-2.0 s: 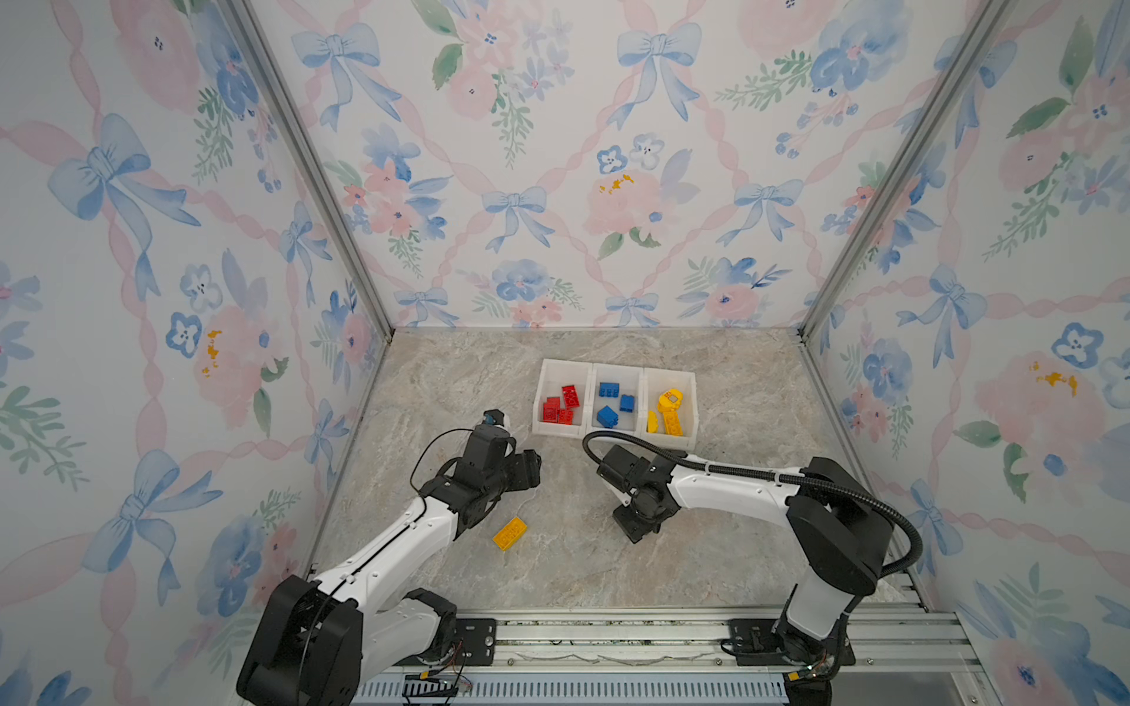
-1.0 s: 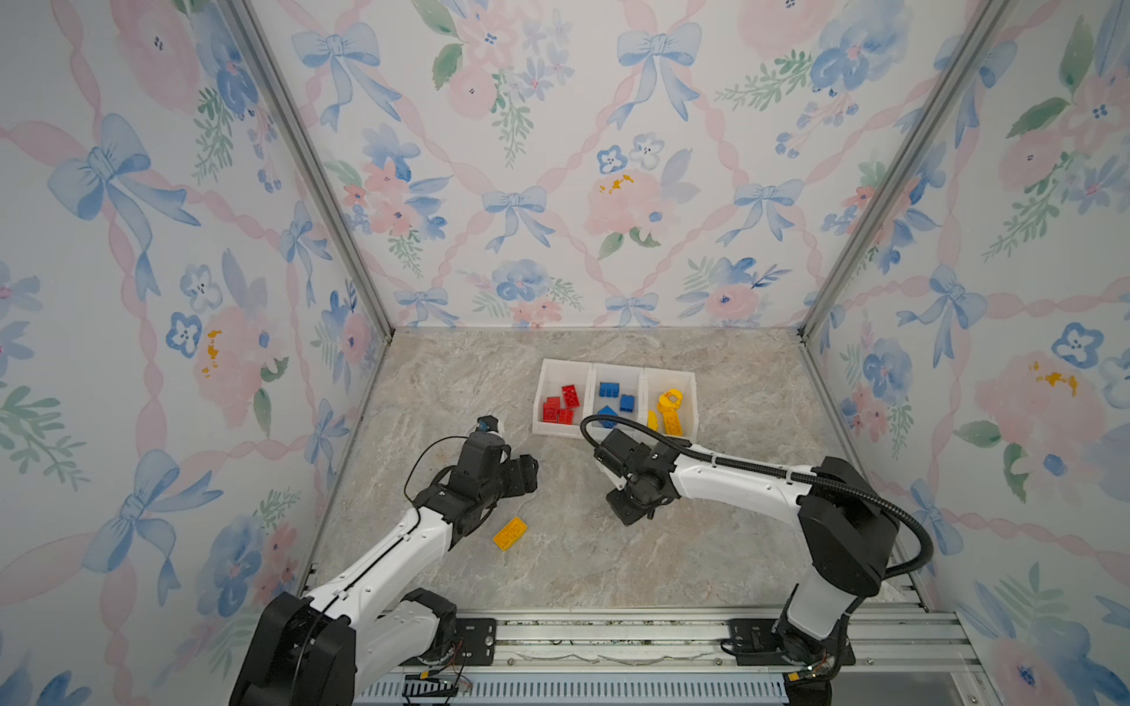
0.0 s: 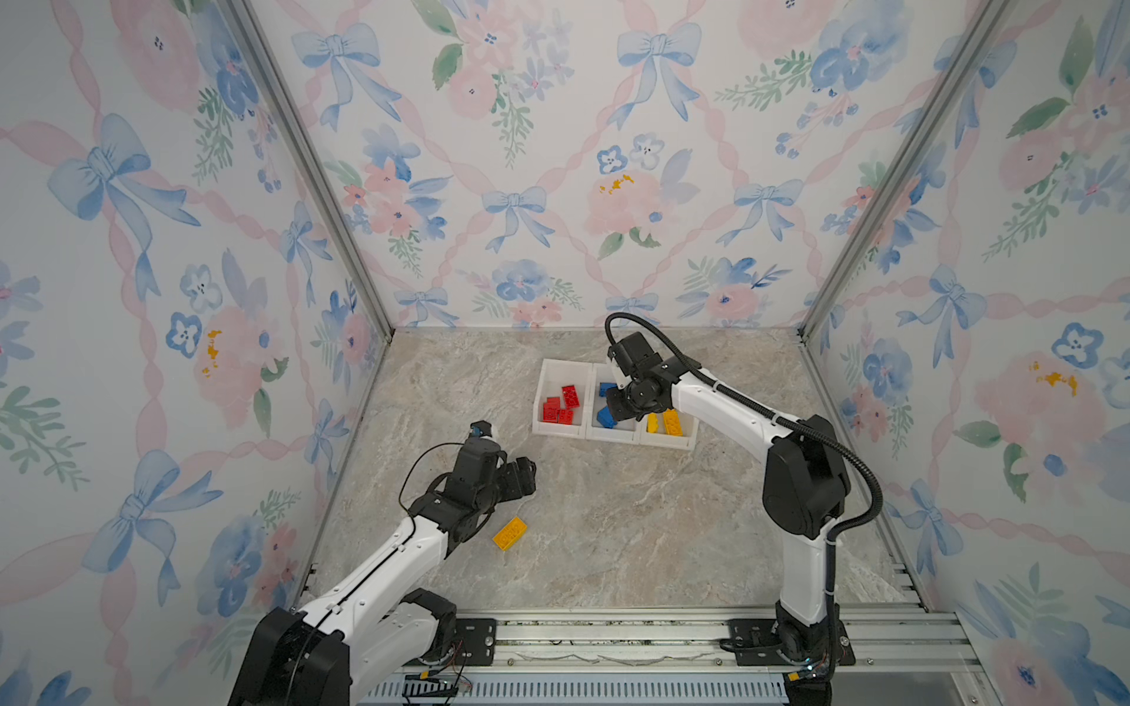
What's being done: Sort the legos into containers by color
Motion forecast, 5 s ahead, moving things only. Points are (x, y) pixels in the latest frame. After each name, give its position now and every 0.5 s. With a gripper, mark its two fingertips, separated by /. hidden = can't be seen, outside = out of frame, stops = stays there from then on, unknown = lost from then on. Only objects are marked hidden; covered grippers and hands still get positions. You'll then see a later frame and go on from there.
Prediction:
yellow rectangular lego brick: (510, 533) (510, 533) (510, 533) (510, 533) (510, 533) (510, 533) (510, 534) (514, 536) (518, 538) (524, 537) (546, 508)
robot's left gripper: (499, 476)/(534, 467) (498, 475)/(533, 464) (497, 476)/(532, 464) (497, 479)/(532, 467) (496, 495)/(533, 484) (505, 511)/(545, 505) (494, 532)/(538, 529) (505, 534)/(539, 534) (514, 534)/(535, 535) (519, 536)/(533, 537) (551, 490)/(564, 490)
robot's right gripper: (612, 409)/(624, 406) (609, 394)/(621, 392) (607, 397)/(624, 393) (608, 402)/(628, 397) (608, 411)/(633, 405) (620, 428)/(650, 419) (645, 445)/(679, 437) (657, 458)/(693, 451) (661, 463)/(698, 457) (671, 469)/(708, 464) (683, 480)/(722, 478)

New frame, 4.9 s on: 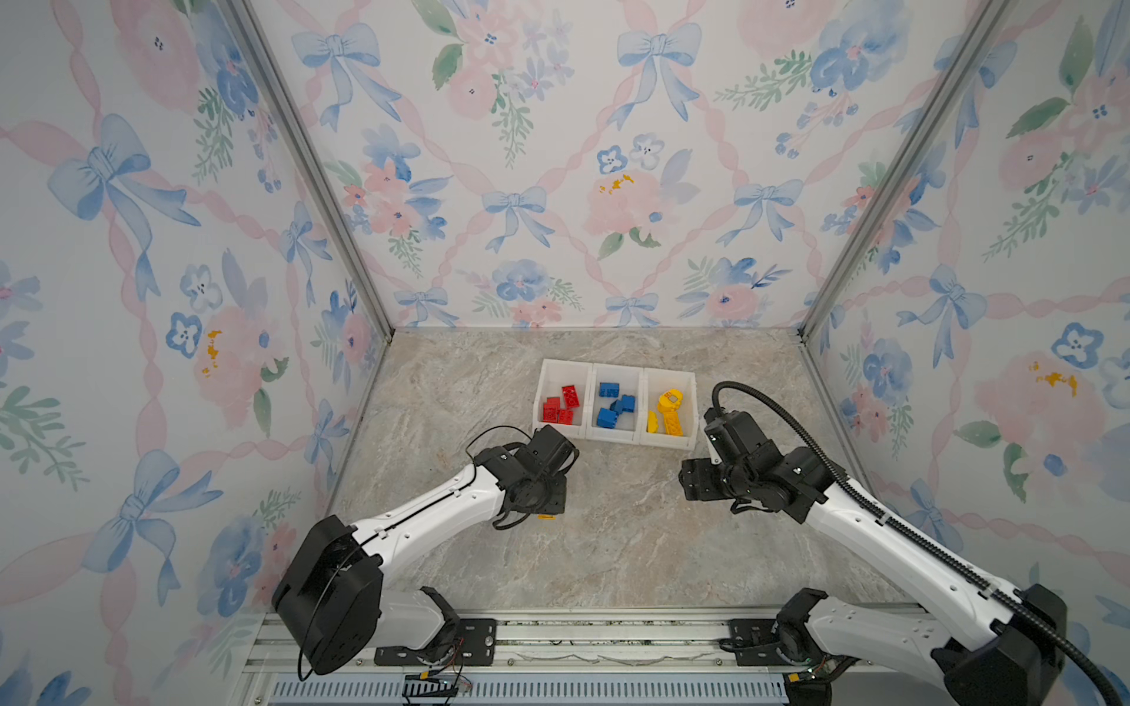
yellow rectangular lego brick: (546, 508) hidden hidden (674, 424) stops
robot's left gripper: (543, 502)/(556, 502) (596, 455)/(608, 455) (653, 418)/(665, 420) (679, 404)/(691, 406) (673, 400)/(688, 402) (666, 399)/(692, 400) (650, 394)/(683, 398) (584, 409)/(625, 412) (495, 421)/(539, 417) (433, 443)/(478, 433) (427, 437)/(471, 427)
robot's right gripper: (680, 477)/(718, 475) (689, 485)/(734, 487) (695, 486)/(740, 490) (701, 486)/(747, 491) (709, 487)/(756, 495) (710, 487)/(757, 494) (711, 478)/(757, 485) (708, 453)/(752, 457) (721, 431)/(765, 434) (725, 433)/(767, 434) (720, 420)/(761, 419)

